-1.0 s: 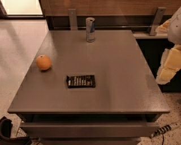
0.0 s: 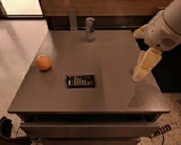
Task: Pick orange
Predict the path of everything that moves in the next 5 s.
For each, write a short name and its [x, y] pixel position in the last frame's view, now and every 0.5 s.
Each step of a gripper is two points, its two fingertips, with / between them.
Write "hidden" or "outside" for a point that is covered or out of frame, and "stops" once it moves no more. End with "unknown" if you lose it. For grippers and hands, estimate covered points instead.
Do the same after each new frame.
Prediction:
orange: [44, 63] [44, 63] [44, 63] [44, 63] [44, 63] [44, 63] [44, 63] [44, 63] [44, 63] [43, 63] [40, 65]
robot gripper: [135, 80]/[135, 33] [109, 77]/[112, 36] [89, 75]/[96, 39] [79, 75]/[90, 40] [77, 74]/[88, 40] [67, 69]/[78, 37] [58, 67]/[68, 37] [49, 72]/[59, 41] [40, 76]/[51, 46] [35, 72]/[42, 53] [34, 69]/[37, 58]

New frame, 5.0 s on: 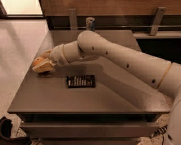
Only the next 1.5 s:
orange: [40, 65] [42, 61] [44, 56] [45, 53]
robot gripper: [34, 69]/[37, 58] [35, 65]/[39, 53] [37, 61]/[41, 48] [38, 58]/[42, 45]

